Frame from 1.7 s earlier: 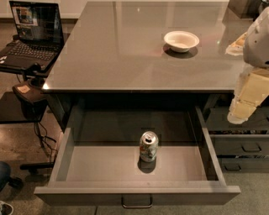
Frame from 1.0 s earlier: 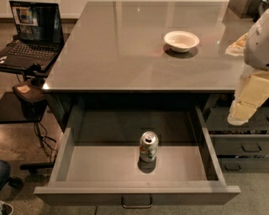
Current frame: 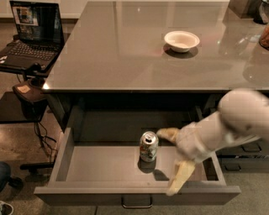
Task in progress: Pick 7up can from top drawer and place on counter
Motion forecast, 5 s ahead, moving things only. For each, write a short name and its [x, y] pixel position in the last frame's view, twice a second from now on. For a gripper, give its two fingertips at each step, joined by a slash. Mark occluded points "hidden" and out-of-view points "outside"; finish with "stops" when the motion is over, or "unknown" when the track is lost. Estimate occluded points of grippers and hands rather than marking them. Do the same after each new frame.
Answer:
7up can: [149, 147] [135, 145] [122, 144] [114, 145] [114, 142] [114, 144] stops
grey drawer with chip bags: [246, 118] [246, 118] [246, 118] [246, 118] [246, 118] [246, 118] [246, 118] [246, 118] [246, 119] [248, 126] [251, 149]
robot gripper: [169, 193]/[158, 133] [167, 200]/[157, 142] [171, 197]/[165, 137] [181, 186]/[181, 125] [185, 181]/[190, 118] [155, 179]/[170, 121] [145, 176]/[165, 120] [140, 169]/[164, 117] [124, 161]/[153, 114] [109, 155]/[142, 112] [102, 155]/[138, 111]

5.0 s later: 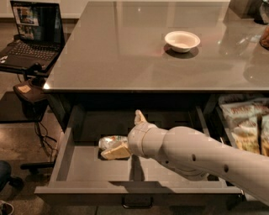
grey drawer with chip bags: [251, 149] [252, 154] [252, 155] [252, 155] [252, 155] [252, 155] [252, 155] [252, 155] [251, 151] hidden hidden
robot gripper: [102, 155]/[138, 111] [99, 151]/[134, 108] [95, 150]/[128, 106] [91, 151]/[122, 108] [87, 155]/[117, 113] [81, 159]/[108, 117] [82, 160]/[108, 119] [89, 159]/[114, 119] [87, 160]/[112, 119] [84, 160]/[108, 119] [86, 154]/[105, 123]

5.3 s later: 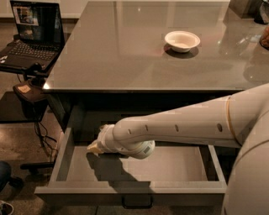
robot gripper: [88, 149]/[101, 127] [90, 145]/[99, 131] [99, 141]/[101, 136] [115, 136]/[118, 130] [125, 131]/[129, 125] [123, 133]/[131, 123] [115, 140]/[136, 117] [110, 145]/[148, 109] [110, 142]/[153, 110] [111, 144]/[153, 114] [112, 146]/[154, 119]

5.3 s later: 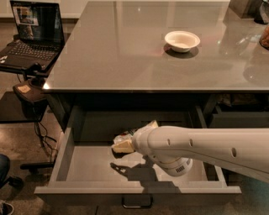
7up can: [128, 141] [128, 141] [128, 141] [126, 141] [126, 141] [137, 137] [147, 128] [151, 117] [144, 104] [134, 68] [131, 63]
robot gripper: [112, 147]/[155, 121] [107, 153]/[150, 128] [107, 153]/[145, 131] [110, 151]/[141, 132] [110, 150]/[141, 132] [121, 149]/[155, 127] [129, 144]/[168, 118] [131, 134]/[173, 106] [125, 120]/[165, 93] [115, 87]/[156, 57] [113, 83]/[154, 50]

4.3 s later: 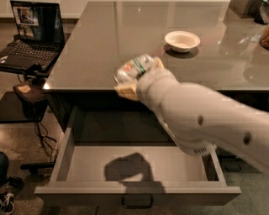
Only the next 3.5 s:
7up can: [134, 70] [132, 64] [126, 55] [119, 43] [112, 32] [110, 42] [108, 51] [107, 58]
grey drawer with wrapped snacks: [246, 144] [246, 144] [246, 144] [246, 144] [246, 144] [247, 151] [247, 159] [248, 164]
robot gripper: [116, 89]/[157, 59] [114, 84]/[155, 52] [109, 75]/[148, 42] [105, 63]/[139, 29] [100, 51]/[129, 16] [100, 53]/[133, 13] [100, 55]/[137, 10] [100, 56]/[140, 8]

